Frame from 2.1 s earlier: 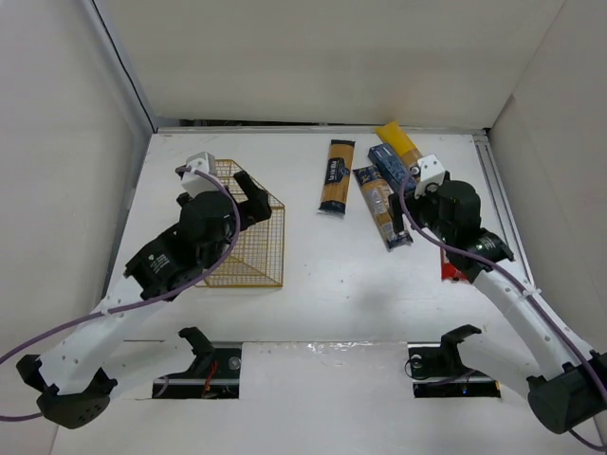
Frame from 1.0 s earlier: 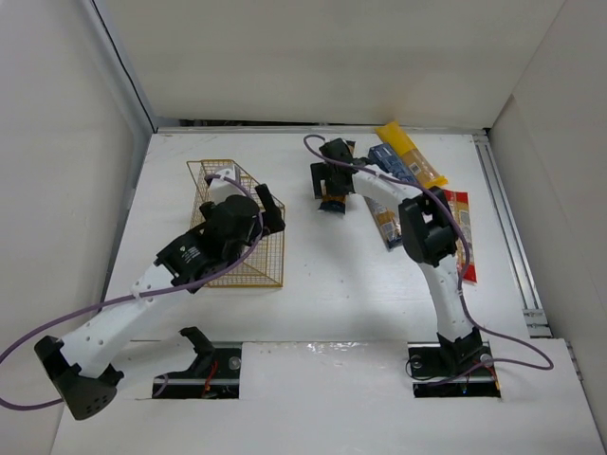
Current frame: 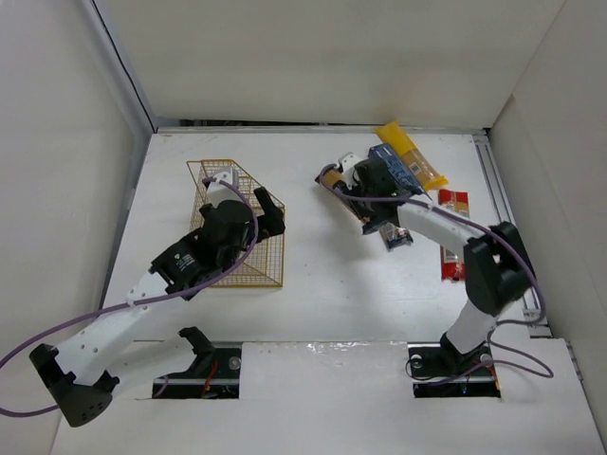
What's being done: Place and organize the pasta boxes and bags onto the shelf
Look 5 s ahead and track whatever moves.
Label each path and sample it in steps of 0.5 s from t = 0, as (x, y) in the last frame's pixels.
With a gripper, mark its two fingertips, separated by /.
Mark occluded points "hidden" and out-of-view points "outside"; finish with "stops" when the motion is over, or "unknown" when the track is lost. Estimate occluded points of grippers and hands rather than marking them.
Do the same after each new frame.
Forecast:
spaghetti bag with navy label: (348, 200) (327, 232) (301, 255) (285, 263) (271, 266) stops
clear spaghetti bag with dark ends: (382, 208) (382, 208) (382, 208) (382, 208) (382, 208) (382, 208) (382, 208) (378, 207) (338, 232) (312, 246) (291, 249)
robot's left gripper: (245, 220)/(280, 211) (252, 224)/(287, 217) (252, 225)/(287, 218) (253, 225)/(288, 218) (254, 226)/(289, 219) (269, 217)/(304, 212) (281, 216)/(315, 213) (278, 214)/(312, 210) (255, 223)/(290, 218) (249, 227)/(282, 220) (249, 228)/(283, 221)
robot's right gripper: (355, 206)/(362, 201) (344, 244)/(347, 236) (320, 265)/(322, 256) (295, 269)/(295, 260) (277, 275)/(279, 249) (350, 216)/(372, 194) (379, 230)/(402, 215) (381, 218)/(387, 214) (342, 239)/(344, 232) (324, 243)/(326, 236) (299, 250)/(301, 243)

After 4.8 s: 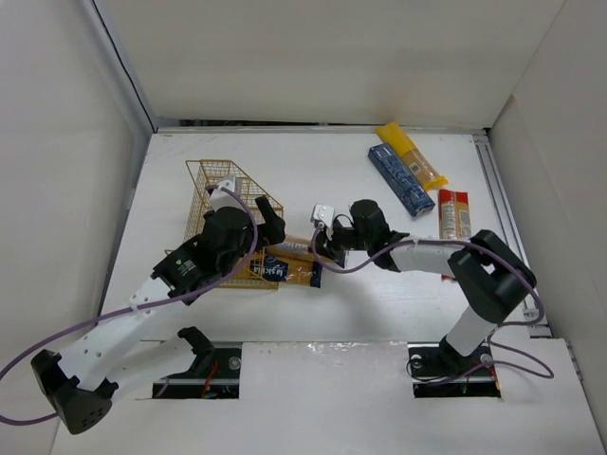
clear spaghetti bag with dark ends: (297, 248) (281, 250) (275, 249) stops
blue pasta box: (400, 179) (400, 179) (400, 179) (400, 179) (400, 179) (392, 194) (343, 219) (316, 229) (291, 227) (271, 228) (270, 228)
robot's left gripper: (249, 228)/(283, 221) (250, 229)/(284, 222) (249, 228)/(284, 221) (271, 212)/(306, 207) (265, 206)/(300, 200) (250, 209)/(285, 201) (247, 218)/(281, 210) (246, 218)/(280, 210) (248, 219)/(282, 211) (251, 219)/(285, 212) (275, 200)/(308, 194)
robot's right gripper: (307, 249)/(309, 243) (282, 251)/(283, 243) (312, 217)/(325, 191) (397, 191)/(422, 176) (401, 196)/(415, 186) (401, 207)/(408, 201) (350, 227)/(353, 218) (327, 238)/(329, 228) (298, 230)/(298, 221) (279, 236)/(278, 220) (326, 204)/(336, 175)

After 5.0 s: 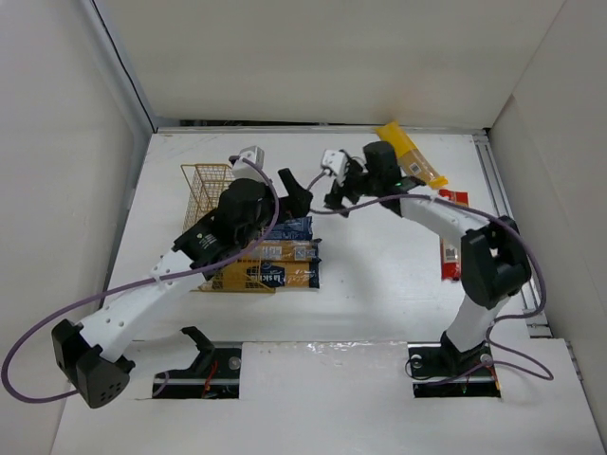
yellow spaghetti bag: (412, 157) (412, 157) (412, 157) (398, 161) (374, 172) (333, 194) (299, 230) (312, 217) (300, 224) (273, 223) (264, 216)
robot's left gripper: (275, 200)/(308, 194) (260, 205)/(295, 199) (256, 209)/(291, 202) (256, 208)/(292, 202) (243, 201)/(279, 192) (238, 207)/(273, 197) (240, 207)/(275, 198) stops
robot's right gripper: (326, 204)/(336, 175) (425, 165)/(446, 149) (410, 181)/(428, 166) (410, 169)/(416, 164) (384, 172)/(390, 165) (350, 214)/(354, 205) (316, 239)/(318, 230) (326, 229)/(329, 220) (321, 233)/(323, 225) (290, 223)/(291, 214) (273, 214)/(273, 206)

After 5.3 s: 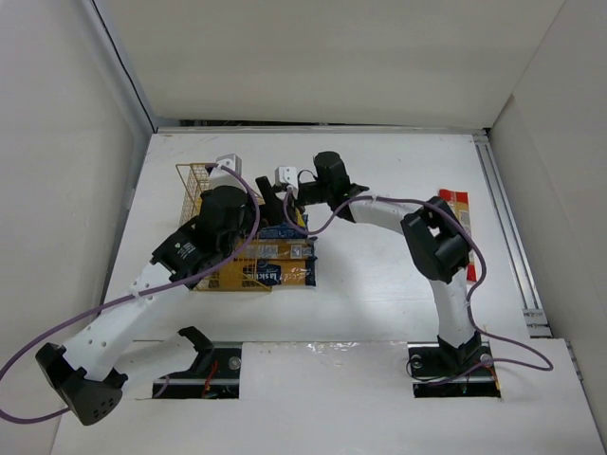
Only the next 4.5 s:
red spaghetti bag: (456, 236) (456, 236) (456, 236) (447, 231) (402, 215) (320, 231) (283, 259) (259, 252) (253, 249) (252, 249)
robot's left gripper: (246, 208)/(281, 202) (245, 213)/(280, 207) (263, 209)/(297, 207) (274, 210)/(307, 210) (259, 199)/(294, 197) (234, 205)/(270, 197) (227, 211)/(261, 201) stops
robot's right gripper: (268, 219)/(267, 194) (316, 186)/(330, 156) (444, 239)/(477, 239) (445, 238)/(460, 239) (405, 220)/(413, 216) (328, 233)/(332, 224) (295, 272)/(297, 264) (267, 257)/(268, 249) (254, 252)/(255, 243) (255, 256)/(260, 224)

